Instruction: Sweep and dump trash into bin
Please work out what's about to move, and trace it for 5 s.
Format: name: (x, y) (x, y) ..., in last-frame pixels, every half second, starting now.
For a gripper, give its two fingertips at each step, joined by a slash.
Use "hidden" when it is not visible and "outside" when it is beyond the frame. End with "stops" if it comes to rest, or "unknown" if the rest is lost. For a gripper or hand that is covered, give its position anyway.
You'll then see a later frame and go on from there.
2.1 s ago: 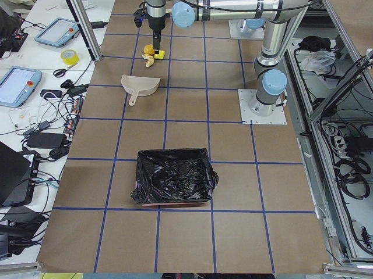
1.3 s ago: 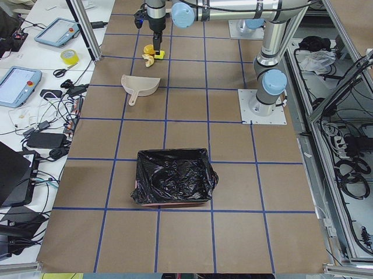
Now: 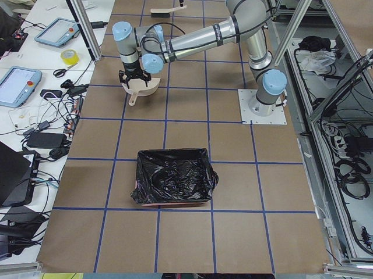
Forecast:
hand brush with black bristles: (164, 12) (164, 12) (164, 12) (164, 12) (164, 11) (163, 10) (161, 16) (160, 23) (161, 32) (161, 41) hidden
robot's left gripper: (130, 86)/(147, 84) (127, 96)/(143, 96) (125, 97)/(140, 97) (125, 98)/(140, 98) (127, 99)/(141, 99) (129, 100)/(140, 100) (131, 100)/(137, 100) stops
robot's right gripper: (181, 6)/outside (180, 12)/(179, 5) (182, 14)/(180, 9) (182, 14)/(181, 10) (182, 12)/(181, 10) (181, 9)/(180, 7) (179, 12)/(179, 9) (179, 21)/(179, 18) (179, 32)/(180, 29) (180, 44)/(181, 42) (179, 53)/(180, 50)

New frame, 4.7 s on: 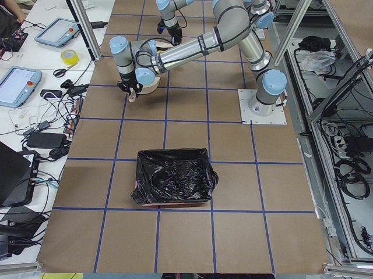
hand brush with black bristles: (161, 45) hidden hidden hidden (159, 78) hidden hidden hidden hidden hidden hidden
yellow sponge: (159, 55) hidden hidden hidden (150, 83) stops
robot's right gripper: (180, 49)/(181, 46) (178, 55)/(179, 53) (173, 65)/(174, 63) (175, 72)/(176, 70) (175, 80)/(176, 77) (176, 73)/(177, 70) (169, 56)/(170, 53) (159, 53)/(159, 50) (153, 57)/(153, 55) (158, 66)/(158, 63) (164, 71)/(164, 68)

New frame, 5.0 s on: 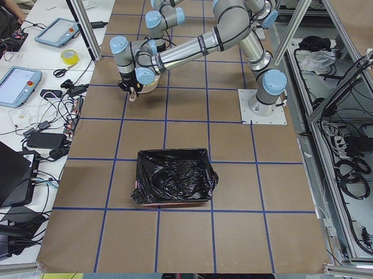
beige dustpan: (141, 84) (140, 83) (139, 82) (140, 80) (149, 98) (164, 127) (178, 155) (179, 168) (178, 178) (179, 180) (181, 181)
hand brush with black bristles: hidden hidden (140, 25) (148, 13) (153, 9) (156, 10) (159, 11) (160, 11) stops
yellow sponge: (150, 83) hidden hidden hidden hidden hidden (191, 159) (188, 170) (187, 180) stops
orange-yellow potato-shaped piece: hidden hidden hidden (136, 74) (145, 90) (158, 114) (172, 138) (173, 151) (172, 160) (173, 164) (173, 167)
croissant piece: hidden hidden hidden (137, 81) (146, 100) (159, 128) (172, 156) (171, 169) (169, 177) (170, 178) (171, 180)
robot's left gripper: (132, 96)/(137, 96) (132, 96)/(137, 96) (131, 96)/(137, 96) (132, 99)/(138, 99) (139, 114)/(145, 114) (154, 146)/(161, 148) (154, 180)/(161, 184) (150, 196)/(156, 200) (144, 194)/(150, 199) stops
robot's right gripper: (164, 71)/(164, 68) (162, 55)/(162, 52) (158, 26)/(159, 23) (168, 8)/(169, 6) (173, 7)/(173, 5) (177, 10)/(177, 8) (177, 10)/(177, 8) (176, 9)/(177, 7) (177, 10)/(177, 8) stops

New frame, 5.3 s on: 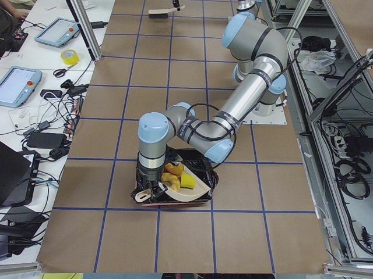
beige dustpan: (181, 183) (183, 181) (184, 181) (184, 181) (185, 181) (187, 178) (187, 177) (184, 167) (174, 138) (165, 110) (155, 92)
yellow sponge: (188, 181) (192, 175) (194, 173) (194, 173) (193, 177) (189, 189) (188, 187) stops
orange-yellow potato-shaped piece: (174, 169) (183, 162) (187, 162) (187, 165) (187, 167) (189, 167) (188, 167) stops
croissant piece: (171, 181) (177, 175) (180, 172) (181, 172) (186, 171) (197, 169) stops
robot's left gripper: (149, 191)/(155, 196) (152, 187)/(158, 192) (153, 184)/(158, 190) (153, 181)/(159, 186) (155, 175)/(161, 180) (161, 170)/(167, 175) (161, 169)/(167, 174) (156, 166)/(163, 171) (147, 144)/(154, 149) (139, 122)/(147, 126) (134, 97)/(141, 100)
robot's right gripper: (178, 11)/(178, 8) outside outside outside outside stops

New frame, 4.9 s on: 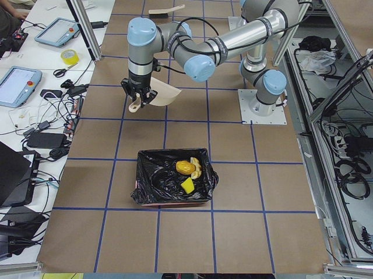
beige dustpan: (157, 93) (151, 89) (145, 84) (142, 83) (144, 85) stops
robot's left gripper: (134, 102)/(141, 105) (132, 93)/(139, 94) (132, 94)/(138, 93) (134, 96)/(139, 96) (134, 98)/(139, 98) (135, 98)/(140, 98) (134, 98)/(140, 98) (127, 81)/(138, 80) (133, 54)/(145, 50) (148, 45)/(162, 36) (166, 49)/(176, 39)

